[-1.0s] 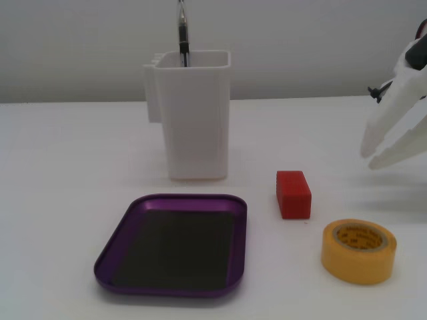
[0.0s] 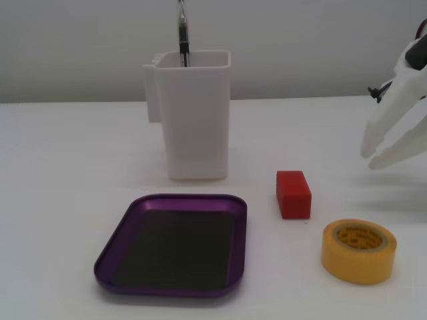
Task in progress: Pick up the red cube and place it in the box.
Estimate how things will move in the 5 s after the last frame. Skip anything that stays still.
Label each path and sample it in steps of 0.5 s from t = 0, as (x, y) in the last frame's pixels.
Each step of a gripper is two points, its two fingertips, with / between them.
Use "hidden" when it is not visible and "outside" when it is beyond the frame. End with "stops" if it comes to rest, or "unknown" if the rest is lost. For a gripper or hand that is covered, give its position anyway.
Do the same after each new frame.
red cube: (294, 195) (294, 195) (294, 195) (294, 195) (294, 195) (294, 195) (295, 190) (304, 165) (312, 141) (292, 139) (227, 170)
white robot gripper: (364, 156)/(372, 167) (364, 156)/(372, 167) (364, 149)/(371, 160) (363, 133)/(371, 144) (357, 127)/(371, 138) (328, 163)/(367, 169) (285, 171)/(346, 175) (283, 155)/(343, 155) (282, 140)/(341, 135) (259, 143)/(312, 140) (202, 173)/(246, 182)

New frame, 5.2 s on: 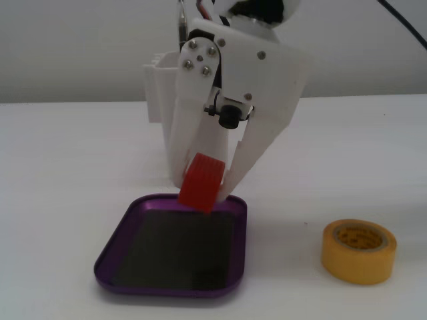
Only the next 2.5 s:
red cube: (202, 183) (207, 195) (220, 223) (213, 226) stops
white robot gripper: (179, 185)/(220, 199) (185, 198)/(224, 209) (197, 229)/(238, 233) (171, 199)/(235, 212) outside (344, 13)/(406, 59)

